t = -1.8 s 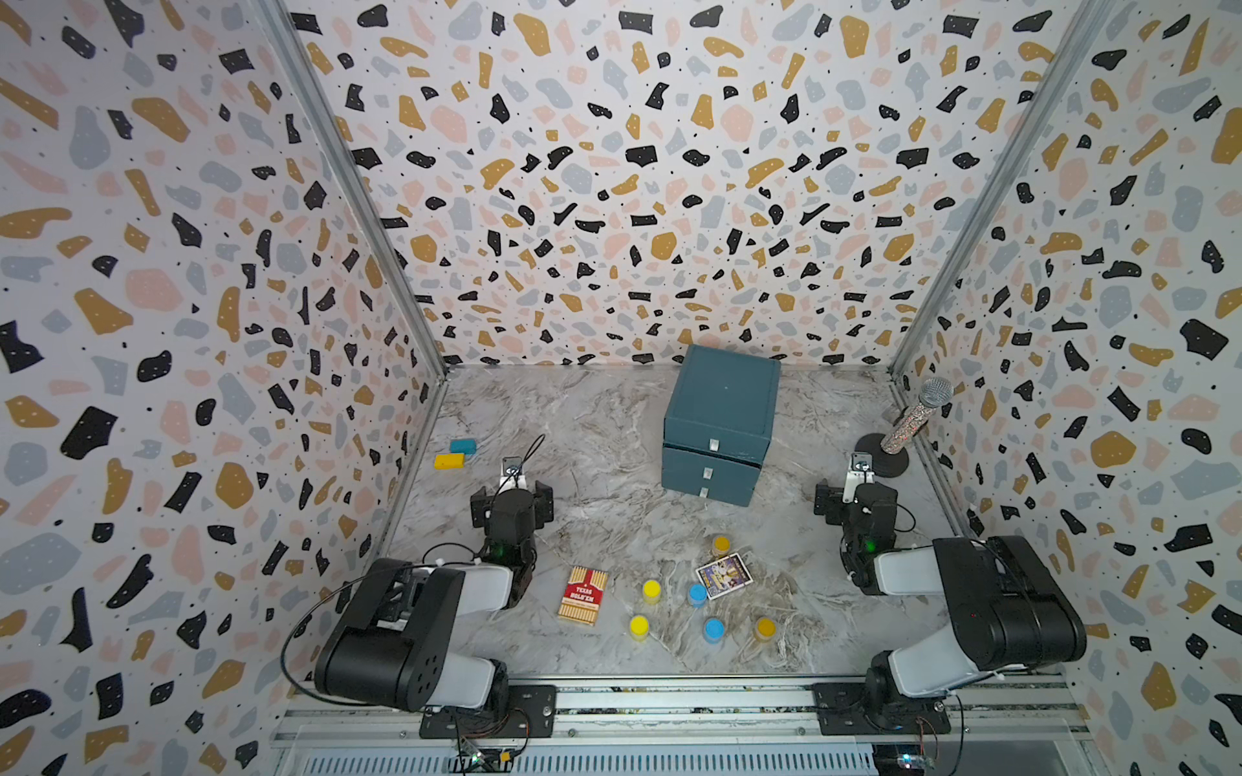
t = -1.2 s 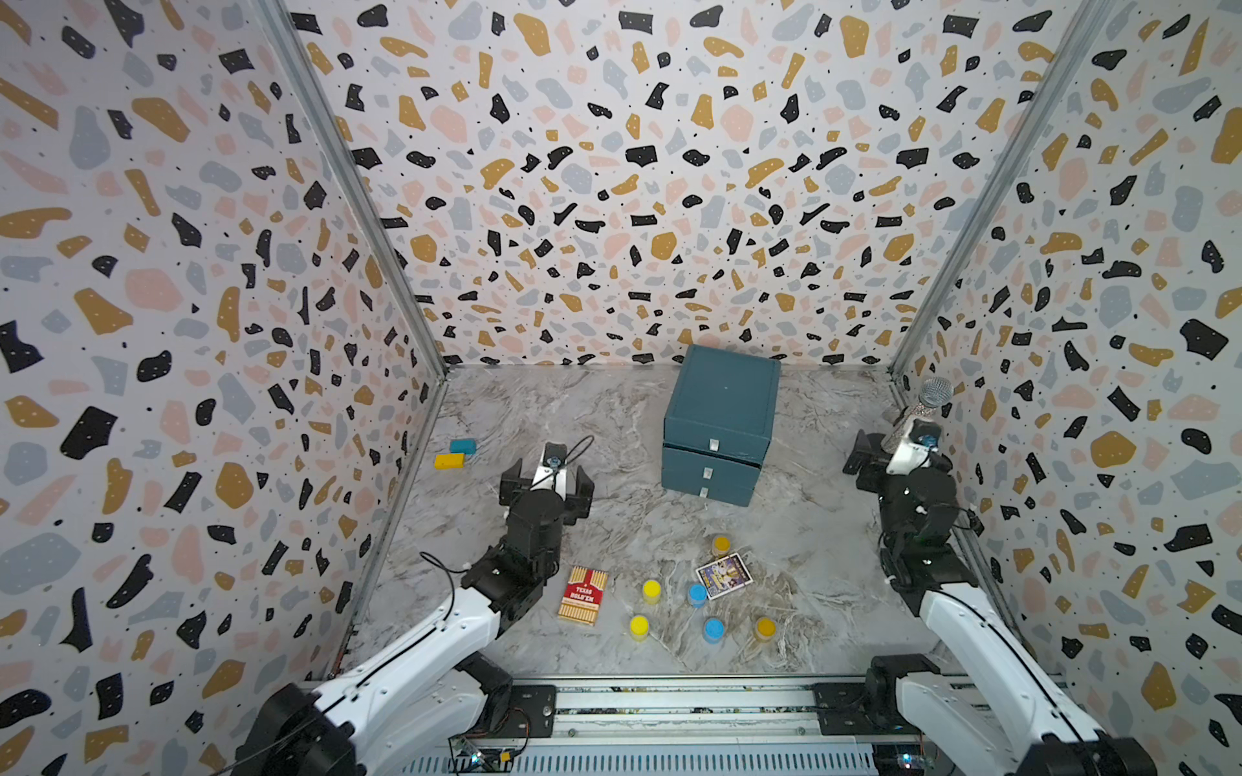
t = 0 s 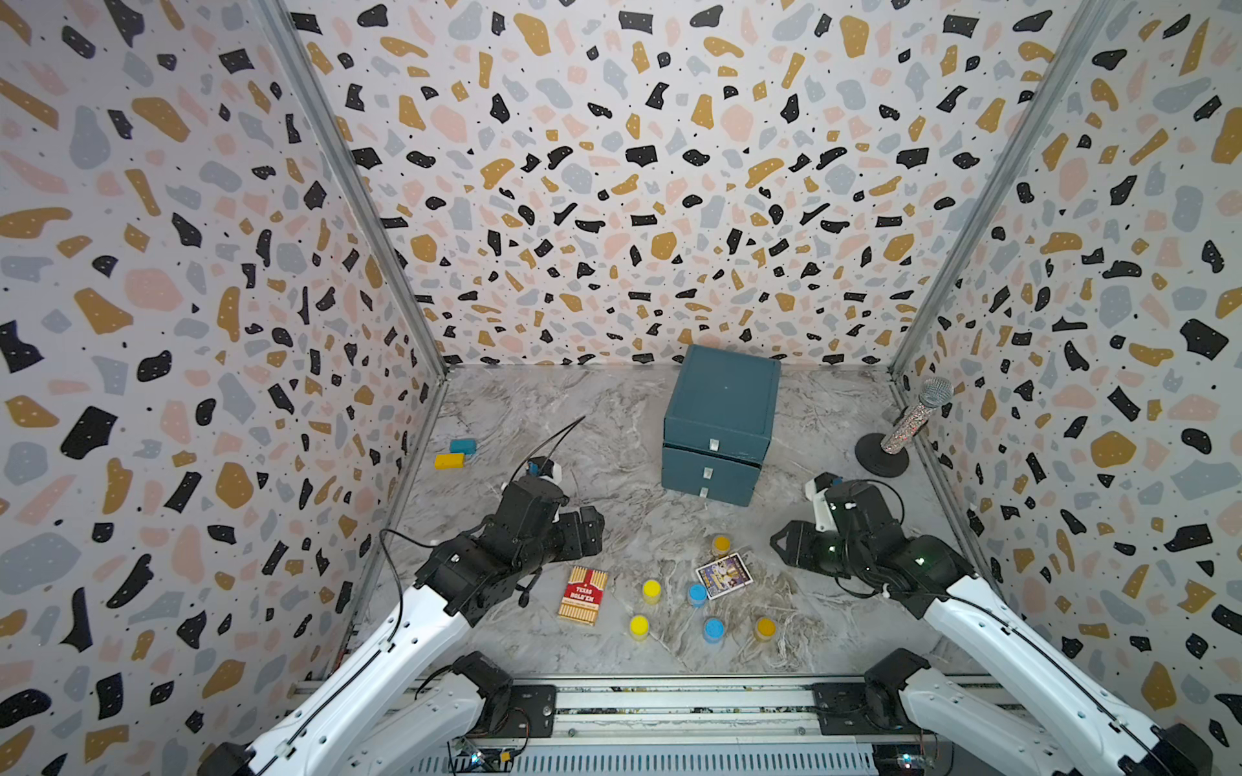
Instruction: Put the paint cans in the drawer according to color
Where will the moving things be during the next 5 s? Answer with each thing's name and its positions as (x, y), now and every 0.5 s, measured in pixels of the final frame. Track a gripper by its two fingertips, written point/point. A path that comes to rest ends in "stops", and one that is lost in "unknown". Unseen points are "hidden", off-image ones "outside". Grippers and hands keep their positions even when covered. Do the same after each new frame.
teal drawer with white tab: (722, 411) (722, 411) (722, 411) (720, 411) (722, 409) (732, 398) (732, 398) (732, 398) (732, 398) (741, 421) (747, 442)
robot's right gripper: (773, 539)/(792, 545) (733, 496)/(746, 504) (713, 444)/(722, 457) (711, 439)/(718, 452) (721, 433)/(728, 447) (751, 425)/(756, 441) (732, 428)/(736, 443) (730, 426)/(732, 433) (733, 427)/(734, 428) (746, 450)/(746, 451) (755, 480)/(755, 481)

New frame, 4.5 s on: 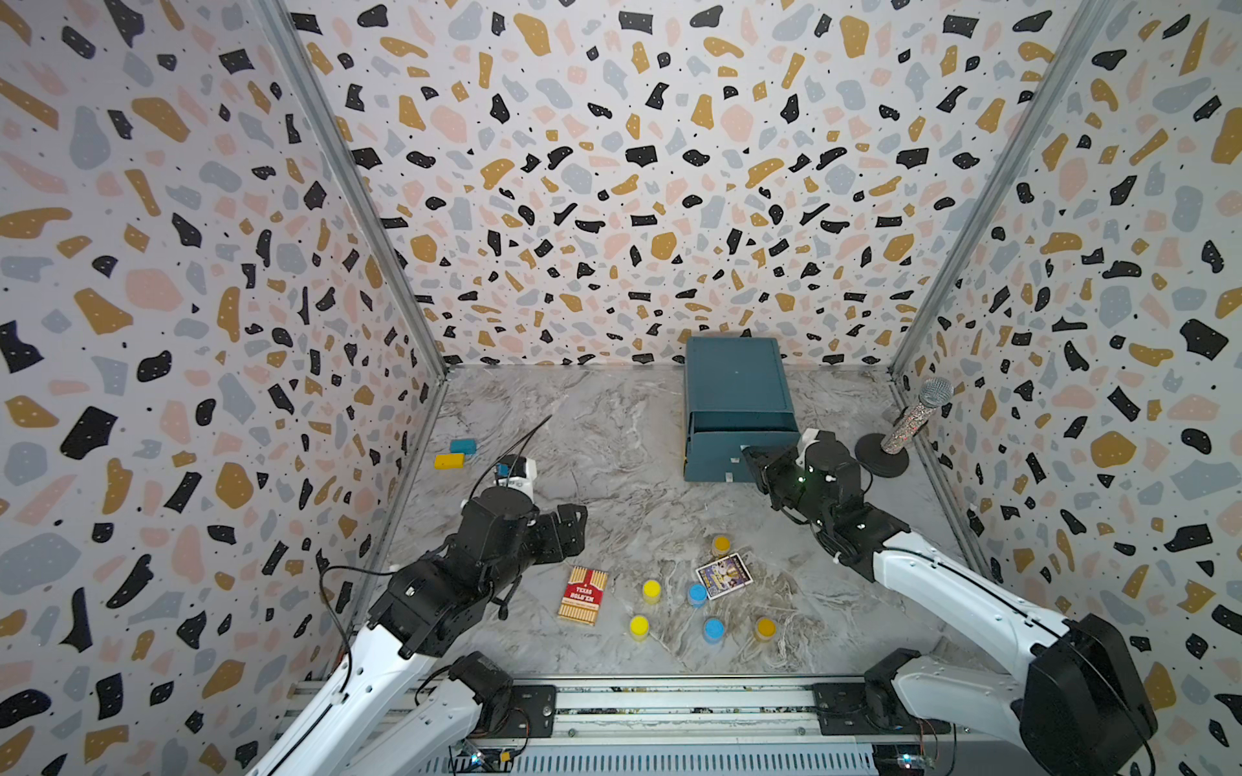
teal drawer with white tab: (741, 421) (747, 442) stops
robot's right gripper: (746, 450)/(746, 451) (755, 480)/(755, 481) (754, 491)/(755, 491) (755, 499)/(772, 516) (742, 555)/(766, 553) (727, 547)/(755, 548) (710, 547)/(742, 548) (706, 544)/(734, 544) (706, 543)/(733, 544) (716, 544)/(732, 544) (720, 545)/(737, 544)

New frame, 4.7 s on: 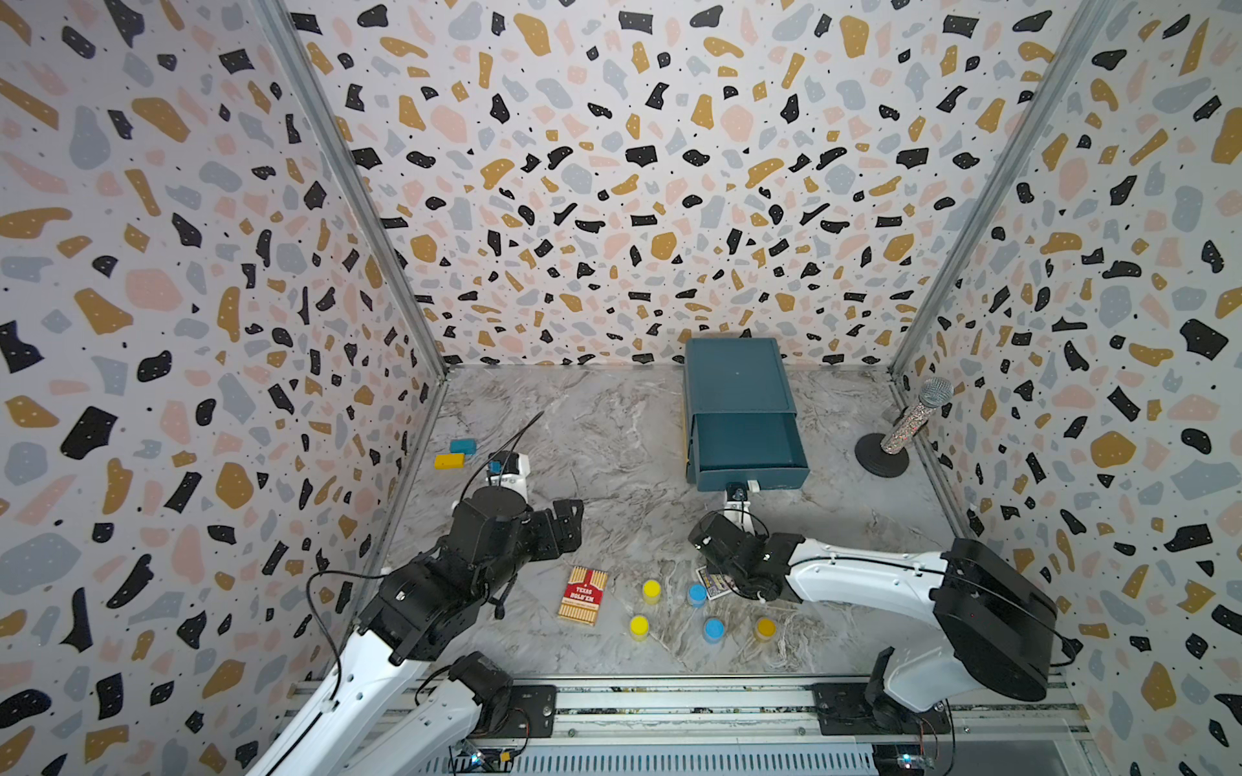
robot's left gripper: (531, 512)/(581, 505) (531, 512)/(581, 504) (530, 511)/(581, 504) (530, 511)/(581, 504) (529, 508)/(580, 501) (528, 508)/(579, 501) (526, 507)/(578, 500) (526, 506)/(578, 500) (528, 506)/(580, 500) (525, 510)/(580, 507) (560, 527)/(609, 536)
robot's right gripper: (718, 540)/(735, 540) (716, 556)/(733, 551) (691, 564)/(707, 554) (681, 526)/(698, 514) (730, 447)/(748, 441) (756, 449)/(774, 447) (755, 450)/(772, 448) (754, 451)/(778, 448) (787, 453)/(812, 450) (780, 611)/(810, 600) (756, 628)/(783, 618)

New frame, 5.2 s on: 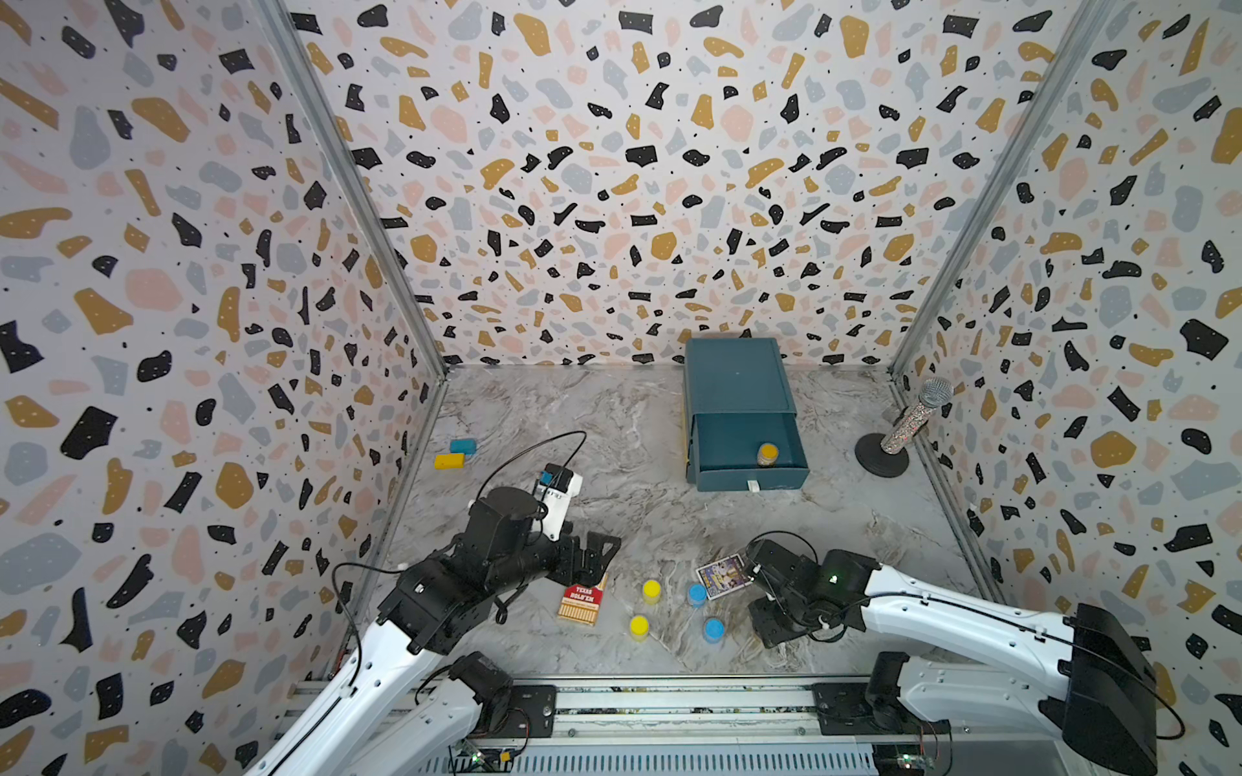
teal drawer with white tab: (747, 450) (747, 450) (747, 450) (747, 450) (747, 450) (747, 450) (747, 450) (747, 450) (747, 450) (744, 433) (739, 406)
robot's left gripper: (573, 527)/(619, 543) (560, 518)/(601, 534) (564, 526)/(602, 546) (564, 529)/(603, 548) (564, 530)/(602, 550) (566, 526)/(603, 548) (563, 524)/(602, 545) (562, 523)/(601, 544) stops
robot's right gripper: (755, 630)/(783, 621) (752, 632)/(779, 623) (757, 635)/(777, 627) (764, 609)/(781, 602) (750, 457)/(769, 452) (733, 452)/(750, 448) (728, 461)/(751, 455) (735, 447)/(762, 441) (756, 504)/(784, 498) (732, 481)/(761, 475) (726, 428)/(754, 425)

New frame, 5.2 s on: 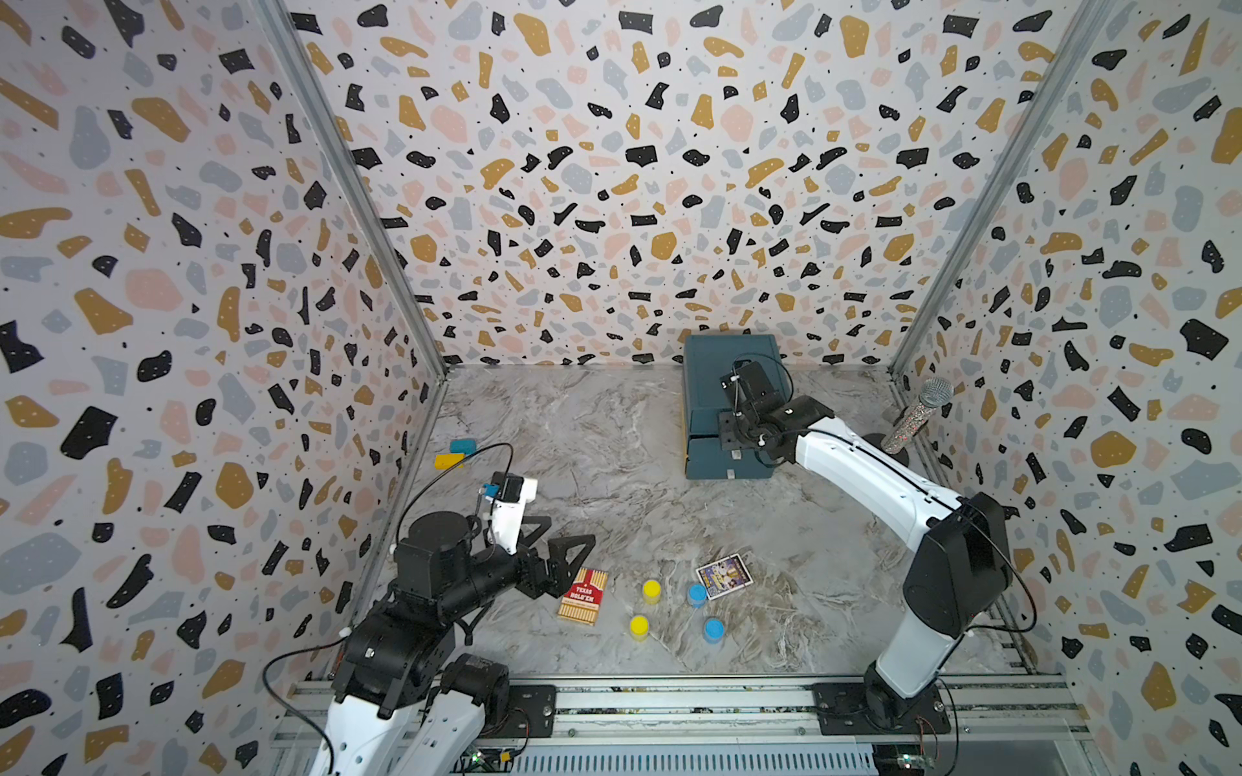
teal drawer with white tab: (736, 423) (736, 423) (736, 421) (736, 421) (736, 421) (736, 421) (736, 421) (736, 421) (739, 438) (742, 456) (743, 466)
robot's right gripper: (723, 428)/(751, 425) (736, 460)/(760, 459) (730, 460)/(747, 461) (741, 467)/(756, 469) (750, 463)/(758, 475) (740, 450)/(743, 463) (736, 442)/(738, 454) (737, 446)/(737, 448) (745, 464)/(745, 465) (751, 487)/(752, 488) (750, 500)/(751, 501)

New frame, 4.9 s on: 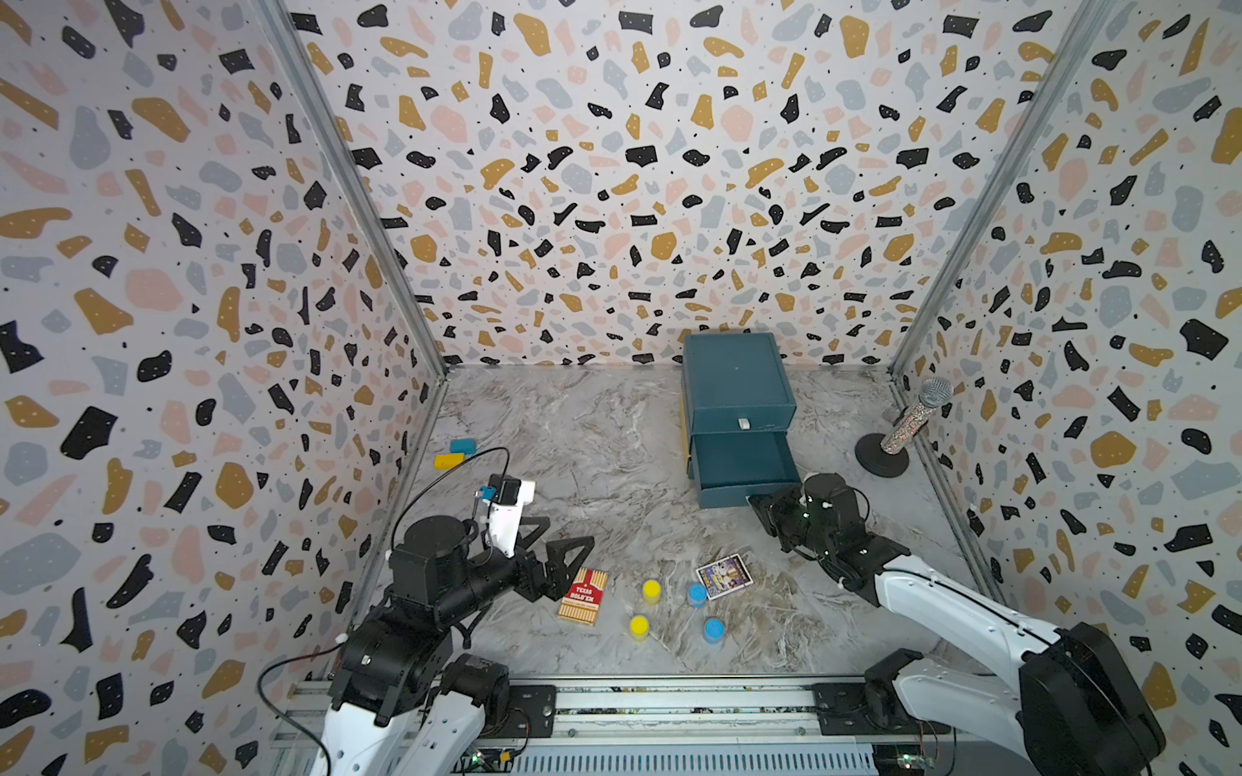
robot's right gripper: (750, 500)/(751, 501) (747, 496)/(759, 519) (731, 539)/(756, 537) (698, 610)/(722, 593) (684, 615)/(708, 598) (682, 602)/(704, 587) (683, 601)/(707, 586) (683, 601)/(706, 587) (682, 603)/(700, 592) (687, 553)/(703, 543) (726, 478)/(743, 473)

